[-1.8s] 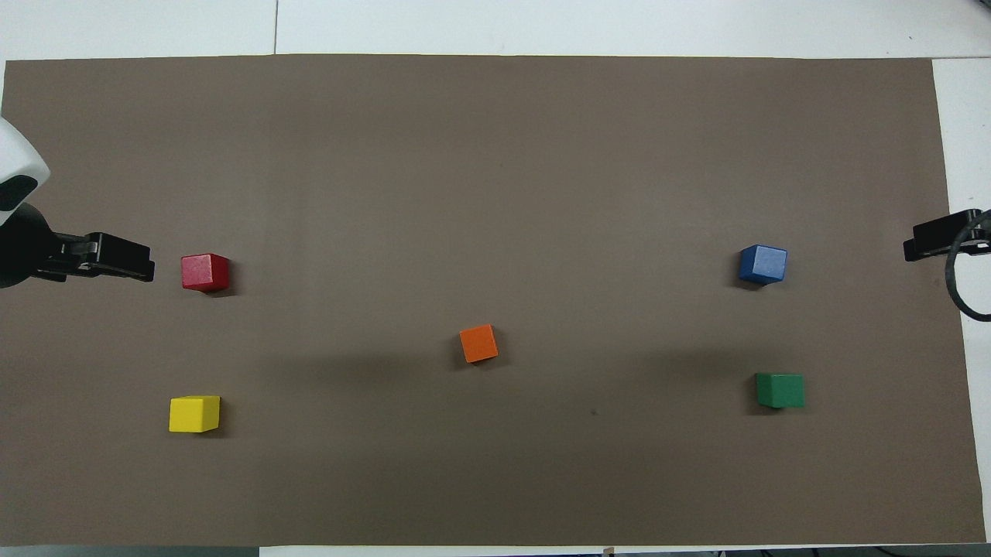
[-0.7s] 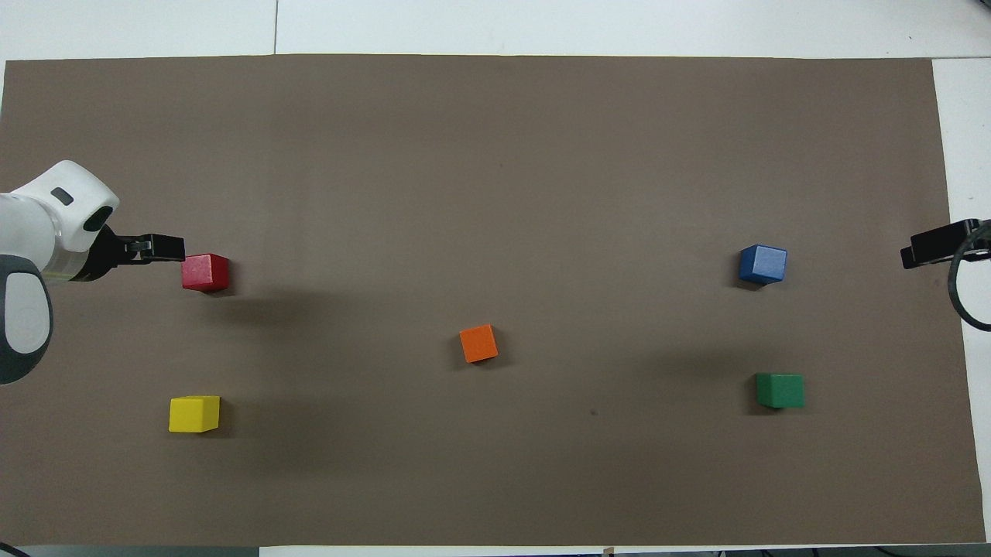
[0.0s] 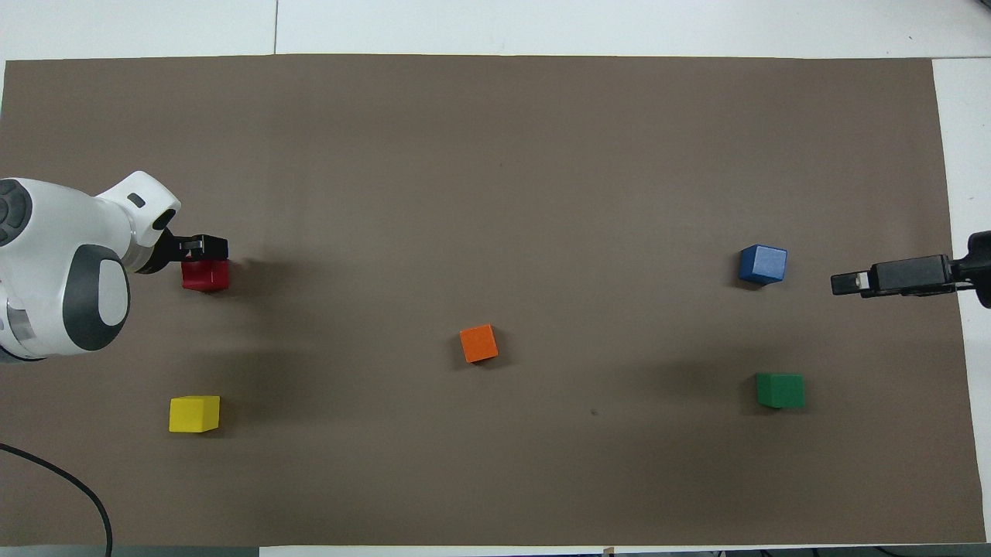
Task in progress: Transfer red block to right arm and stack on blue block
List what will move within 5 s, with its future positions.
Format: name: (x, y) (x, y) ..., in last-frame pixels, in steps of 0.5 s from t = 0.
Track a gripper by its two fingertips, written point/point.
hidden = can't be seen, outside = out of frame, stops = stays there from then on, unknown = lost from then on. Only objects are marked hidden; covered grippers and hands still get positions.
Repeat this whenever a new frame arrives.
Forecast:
red block: (206, 272) (202, 275) (226, 288) (324, 306) (478, 327) (535, 342) (540, 354) (541, 359) (541, 355) (541, 344) (539, 308)
robot's left gripper: (218, 250)/(162, 256) (216, 265)/(184, 271) (230, 254)/(198, 272) (329, 288)/(305, 328) (494, 299)/(490, 350) (537, 315)/(540, 366) (540, 333)/(545, 384) (542, 336)/(548, 388) (541, 334)/(548, 394) (471, 309)/(477, 405) (328, 261)/(321, 346)
robot's right gripper: (860, 289)/(833, 285) (775, 309)/(779, 307) (722, 351)/(759, 349) (651, 386)/(712, 374) (575, 381)/(637, 363) (538, 376)/(602, 359) (523, 376)/(587, 358) (521, 368)/(559, 358) (519, 366)/(559, 356) (520, 348)/(559, 339) (515, 314)/(547, 302)

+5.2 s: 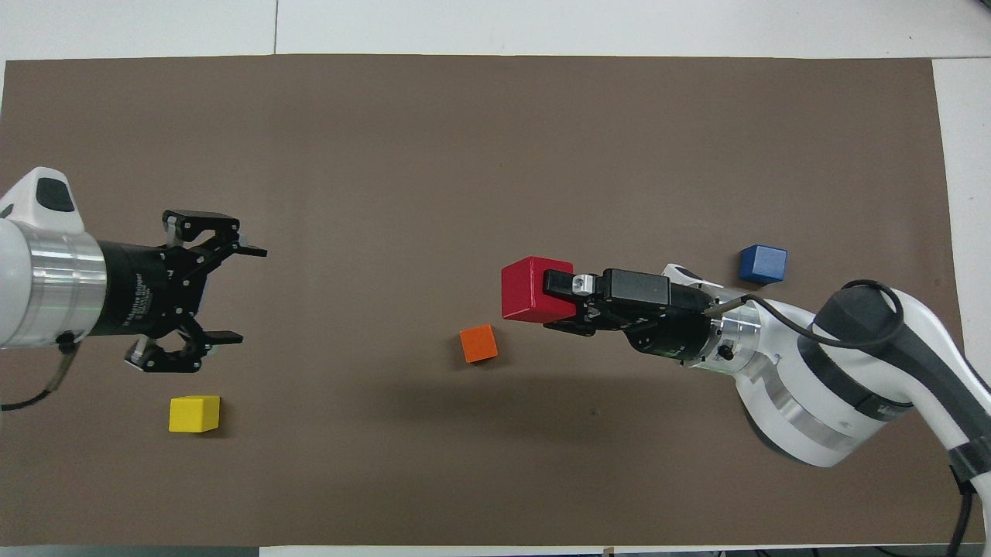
red block: (537, 291) (547, 291) (597, 298) (718, 279) (784, 273) (781, 265) (774, 258) stops
robot's left gripper: (258, 251)/(238, 331) (150, 280)/(81, 327) (93, 250)/(6, 278) (106, 268)/(18, 281) (115, 297)/(31, 306) (107, 278)/(22, 289) (121, 277)/(36, 285) (119, 275)/(34, 283) (128, 267)/(43, 274) stops
robot's right gripper: (520, 300)/(545, 284) (538, 302)/(542, 284) (604, 307)/(579, 296) (741, 279)/(700, 278) (813, 275)/(769, 276) (813, 262)/(772, 262) (794, 259)/(756, 254) (796, 255)/(758, 249) (792, 258)/(756, 248) (797, 270)/(740, 254) (836, 263)/(770, 251)

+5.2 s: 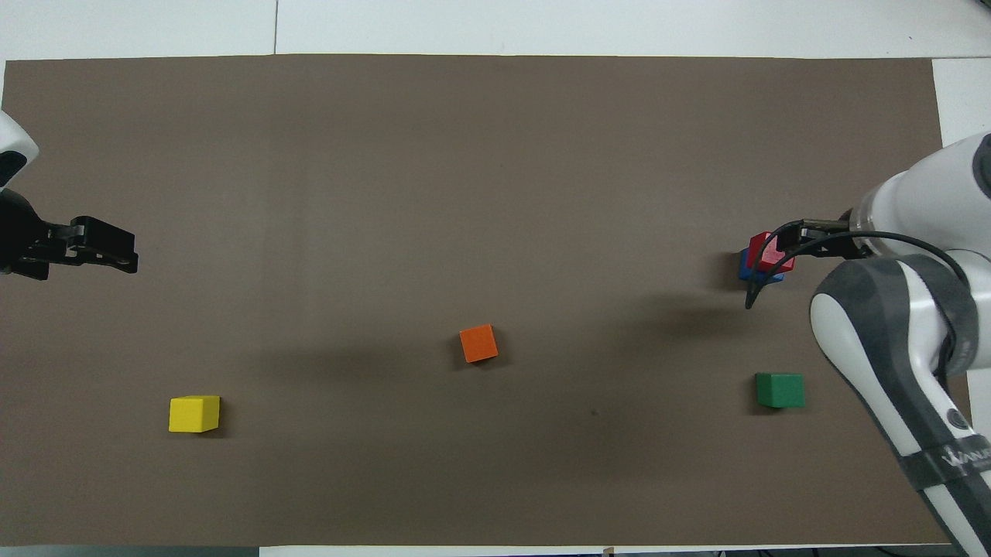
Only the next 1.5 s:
robot's right gripper: (862, 258)/(791, 250) (955, 260)/(877, 260) outside/(920, 266) outside/(917, 254)

